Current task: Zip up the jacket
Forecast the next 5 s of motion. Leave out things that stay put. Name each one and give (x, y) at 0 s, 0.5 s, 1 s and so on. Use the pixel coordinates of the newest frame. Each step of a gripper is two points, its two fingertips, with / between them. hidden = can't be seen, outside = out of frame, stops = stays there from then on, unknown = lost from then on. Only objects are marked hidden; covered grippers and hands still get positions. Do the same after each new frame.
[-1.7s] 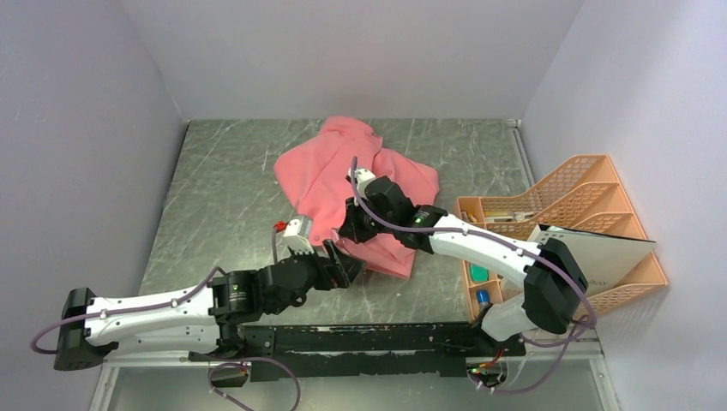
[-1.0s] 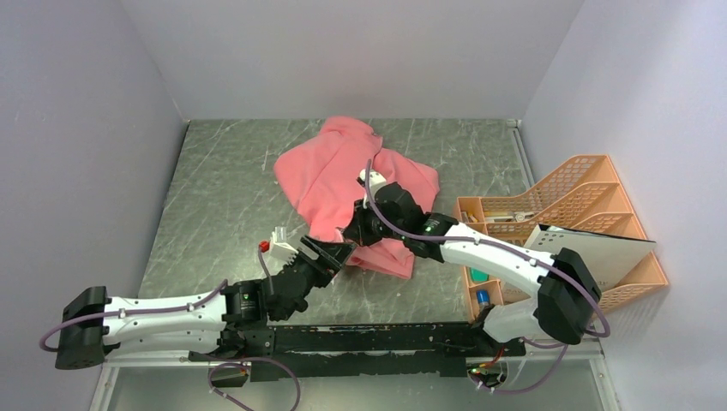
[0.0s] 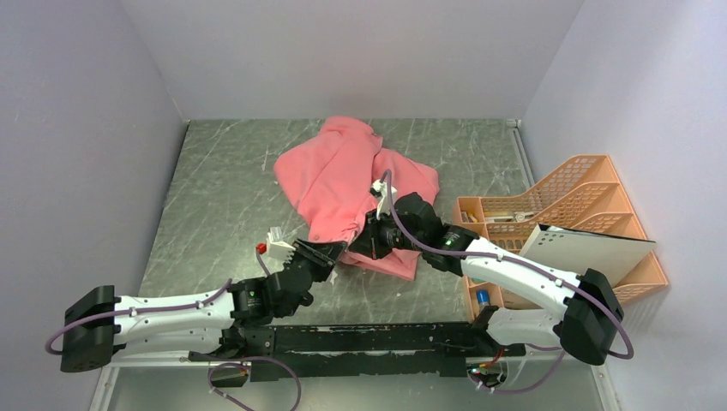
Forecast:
pink zip jacket: (356, 194) (356, 194) (356, 194) (357, 190) (359, 185) (361, 181) (363, 176) (364, 172) (366, 167) (368, 163) (370, 159)
robot's left gripper: (342, 244)/(344, 241) (342, 244)/(342, 244) (329, 246)/(329, 246) (309, 241)/(309, 241) (276, 229)/(277, 229) (319, 262)/(330, 261) (331, 286)/(354, 283) (340, 277)/(361, 272) (344, 262)/(346, 262) (330, 255)/(332, 255) (307, 203)/(309, 203)
robot's right gripper: (350, 247)/(350, 247) (354, 248)/(355, 248) (350, 235)/(350, 235) (338, 226)/(339, 226) (345, 200)/(357, 194) (361, 186)/(377, 182) (373, 179)/(396, 179) (374, 177)/(396, 176) (369, 160)/(392, 160) (353, 147)/(373, 146) (371, 120)/(373, 120)

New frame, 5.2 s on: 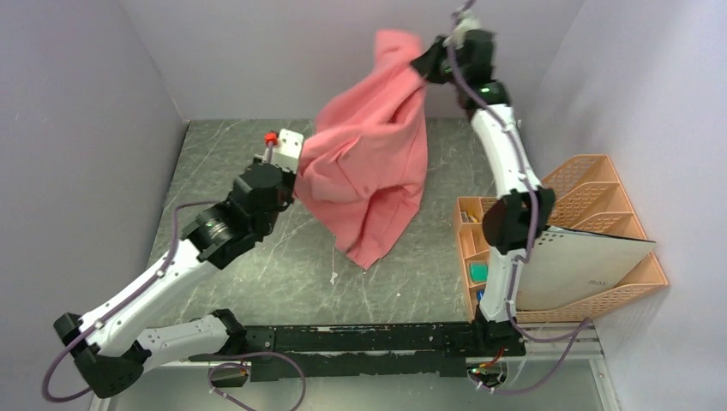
robot's left gripper: (283, 166)/(285, 167) (277, 165)/(278, 166) (281, 212)/(282, 213) (269, 178)/(270, 179) (269, 164)/(270, 165) (269, 165)/(271, 166) (273, 188)/(274, 189) (281, 212)/(283, 213) (292, 226)/(293, 227) (300, 231)/(301, 232) (289, 206)/(311, 238)
robot's right gripper: (415, 65)/(417, 65) (461, 88)/(463, 89) (455, 132)/(475, 143) (369, 186)/(378, 185) (361, 192)/(378, 188) (356, 209)/(370, 198) (354, 240)/(357, 238) (350, 249)/(367, 237) (320, 243)/(328, 215) (305, 245)/(309, 218) (315, 225)/(315, 224)

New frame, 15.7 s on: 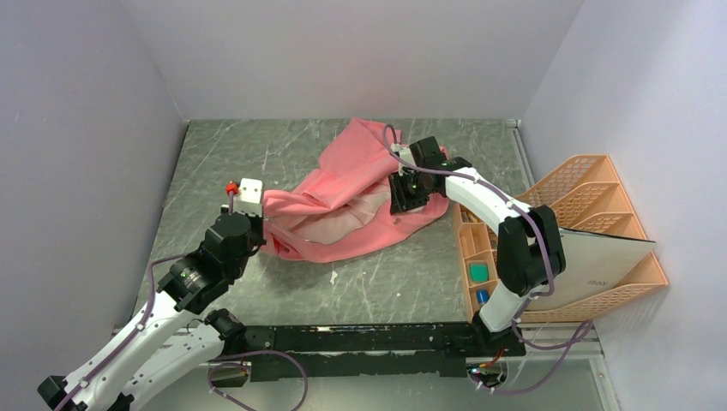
robot's left gripper: (255, 211)/(256, 211) (255, 211)/(256, 211) (251, 213)/(253, 214) (259, 217)/(260, 217) (272, 221)/(273, 221) (287, 226)/(288, 227) (306, 229)/(306, 229) (316, 230)/(317, 231) (317, 230)/(318, 230) (316, 227)/(317, 227) (312, 224)/(313, 225)
robot's right gripper: (391, 213)/(399, 211) (388, 218)/(393, 217) (429, 207)/(429, 207) (434, 209)/(435, 209) (445, 167)/(460, 171) (390, 174)/(401, 172) (343, 232)/(348, 228) (328, 238)/(332, 234) (323, 243)/(324, 239) (321, 241)/(318, 240) (325, 237)/(322, 236)

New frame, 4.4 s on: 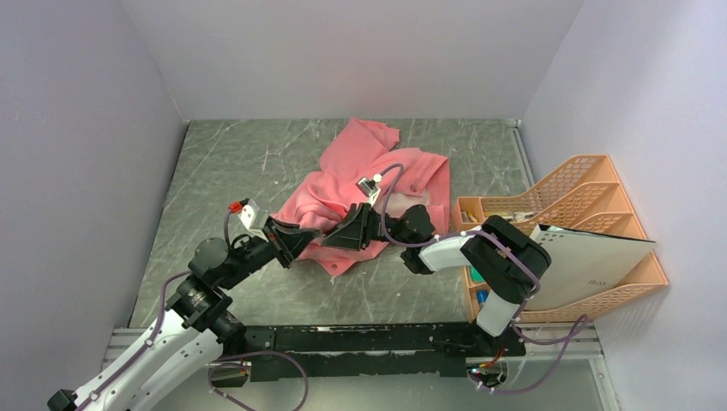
pink zip jacket: (365, 196) (365, 196) (365, 196) (365, 196) (365, 196) (364, 196) (362, 195) (348, 197) (330, 200) stops
robot's left gripper: (318, 228)/(318, 229) (312, 224)/(313, 225) (311, 224)/(312, 225) (312, 224)/(312, 225) (312, 226)/(312, 226) (308, 226)/(309, 227) (281, 216)/(282, 216) (245, 213)/(246, 213) (211, 211)/(212, 210) stops
robot's right gripper: (321, 243)/(318, 240) (322, 238)/(320, 239) (327, 233)/(325, 232) (327, 232)/(326, 231) (330, 226)/(330, 226) (336, 226)/(337, 225) (347, 222)/(347, 221) (361, 209)/(361, 209) (382, 189)/(382, 188) (404, 187)/(404, 187) (405, 192)/(405, 192)

